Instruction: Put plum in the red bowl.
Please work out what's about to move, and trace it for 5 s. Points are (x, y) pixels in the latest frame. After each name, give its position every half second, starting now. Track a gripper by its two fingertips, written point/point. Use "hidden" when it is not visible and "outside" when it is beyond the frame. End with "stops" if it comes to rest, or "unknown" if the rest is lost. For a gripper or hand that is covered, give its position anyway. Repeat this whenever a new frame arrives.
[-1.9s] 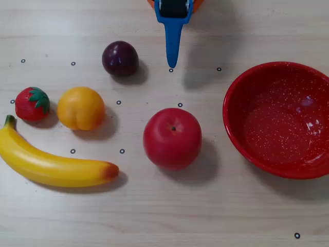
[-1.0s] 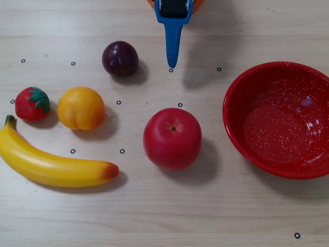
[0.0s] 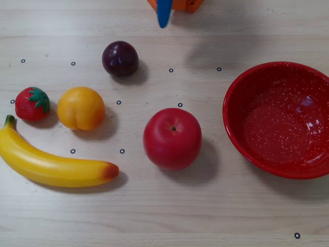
blue robot gripper: (163, 24)/(163, 27) (145, 24)/(144, 28) (128, 27)/(125, 35) (118, 32)/(114, 53) (116, 35)/(112, 68) (114, 35)/(109, 76) (117, 38)/(113, 83) (118, 43)/(114, 91) (119, 46)/(116, 94) (120, 46)/(119, 90) (119, 45)/(119, 85)

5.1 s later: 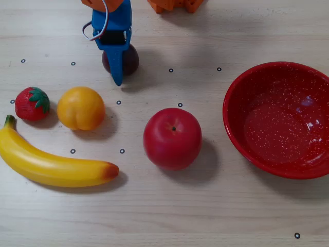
dark purple plum: (120, 59) (121, 58) (121, 55) (147, 44) (179, 31) (211, 18) (269, 32) (287, 79) (272, 139) (269, 140) (268, 140)
blue robot gripper: (119, 45)/(119, 84) (119, 45)/(119, 84) (119, 43)/(119, 81) (144, 33)/(147, 71) (176, 21)/(181, 59) (208, 10)/(216, 48) (254, 30)/(288, 57) (268, 87)/(318, 97) (274, 89)/(327, 96) (230, 52)/(234, 57) (206, 57)/(208, 61)

